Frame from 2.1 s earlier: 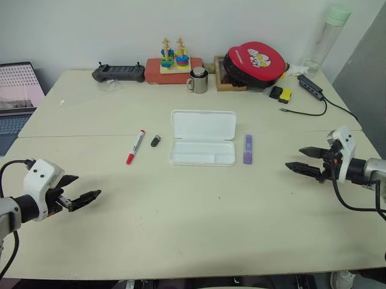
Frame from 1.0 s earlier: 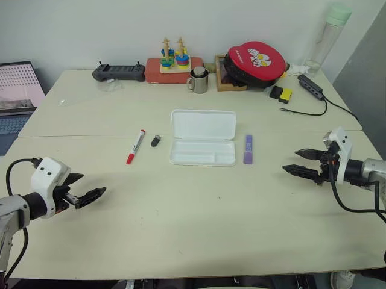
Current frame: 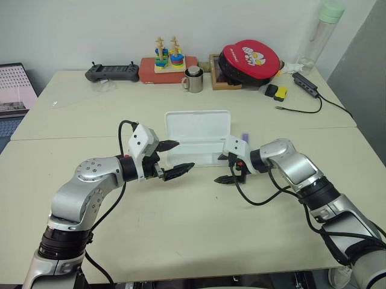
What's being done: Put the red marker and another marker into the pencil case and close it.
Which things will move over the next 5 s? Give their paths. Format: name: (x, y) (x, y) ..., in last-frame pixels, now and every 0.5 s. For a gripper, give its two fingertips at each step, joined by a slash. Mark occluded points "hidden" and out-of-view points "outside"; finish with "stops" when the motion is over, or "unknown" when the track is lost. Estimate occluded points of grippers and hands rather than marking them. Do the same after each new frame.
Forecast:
white plastic pencil case: (197, 138) (197, 138) (199, 145) (188, 167) (187, 168) (185, 169) (184, 169) (184, 169) (188, 167) stops
red and white marker: hidden hidden hidden (131, 148) (130, 148) (128, 149) (123, 149) (133, 138) (184, 130) (194, 171) (197, 177)
left gripper: (180, 143)/(195, 164) (174, 146)/(188, 166) (170, 147)/(185, 167) (152, 147)/(168, 165) (103, 123)/(127, 129) (110, 149)/(133, 152) (119, 151)/(131, 153) (133, 140)/(136, 143) (179, 131)/(183, 137) (189, 163)/(192, 174) (200, 151)/(205, 171)
right gripper: (217, 158)/(213, 181) (212, 160)/(210, 167) (209, 170)/(207, 175) (204, 189)/(204, 195) (196, 160)/(194, 180) (189, 96)/(175, 122) (191, 107)/(179, 134) (193, 116)/(183, 145) (214, 136)/(207, 166) (225, 152)/(217, 180) (233, 151)/(222, 172)

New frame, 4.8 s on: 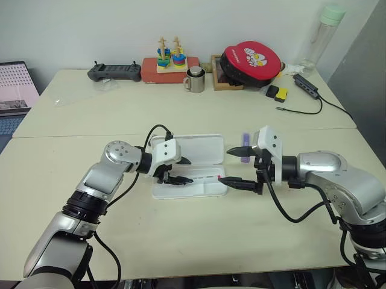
purple highlighter: (245, 148) (245, 148) (245, 147) (200, 148) (176, 174) (178, 187) (179, 190) stops
small black and grey sharpener: (152, 141) hidden hidden (147, 143) (150, 141) (150, 141) (150, 141) (148, 142) (146, 142) (144, 141) (160, 151)
left gripper: (192, 163)/(194, 181) (211, 134)/(222, 157) (219, 122)/(233, 148) (169, 145)/(184, 167) (139, 164)/(155, 185) (136, 170)/(152, 192) (108, 149)/(131, 162) (123, 141)/(142, 151) (135, 139)/(147, 147) (143, 138)/(148, 142) (161, 148)/(165, 152)
right gripper: (226, 152)/(218, 179) (242, 150)/(229, 161) (249, 149)/(241, 152) (205, 146)/(201, 157) (182, 167)/(180, 181) (181, 180)/(179, 193) (163, 144)/(160, 174) (169, 109)/(158, 138) (173, 101)/(160, 129) (175, 98)/(161, 126) (189, 112)/(177, 140)

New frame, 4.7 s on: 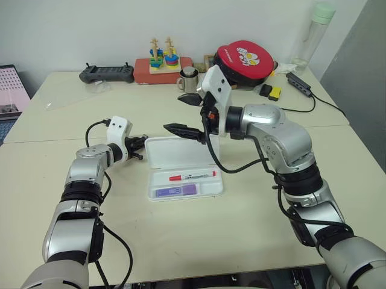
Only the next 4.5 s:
white plastic pencil case: (185, 169) (187, 168) (189, 167) (189, 166) (189, 167) (185, 169) (186, 174) (186, 179) (186, 183) (186, 183)
small black and grey sharpener: (144, 140) (172, 157) (200, 174) (212, 184) (212, 188) (210, 188) (210, 188) (210, 188) hidden hidden
left gripper: (144, 137)/(148, 141) (173, 154)/(176, 159) (201, 171)/(204, 178) (213, 180)/(216, 189) (210, 170)/(215, 188) (188, 144)/(201, 164) (163, 143)/(179, 161) (146, 145)/(163, 161) (146, 151)/(163, 168) (118, 140)/(141, 148)
right gripper: (177, 98)/(163, 126) (197, 121)/(186, 149) (217, 144)/(210, 172) (226, 153)/(220, 181) (223, 145)/(216, 172) (215, 115)/(205, 137) (205, 134)/(199, 145) (198, 154)/(196, 158) (210, 170)/(207, 175) (251, 138)/(241, 149)

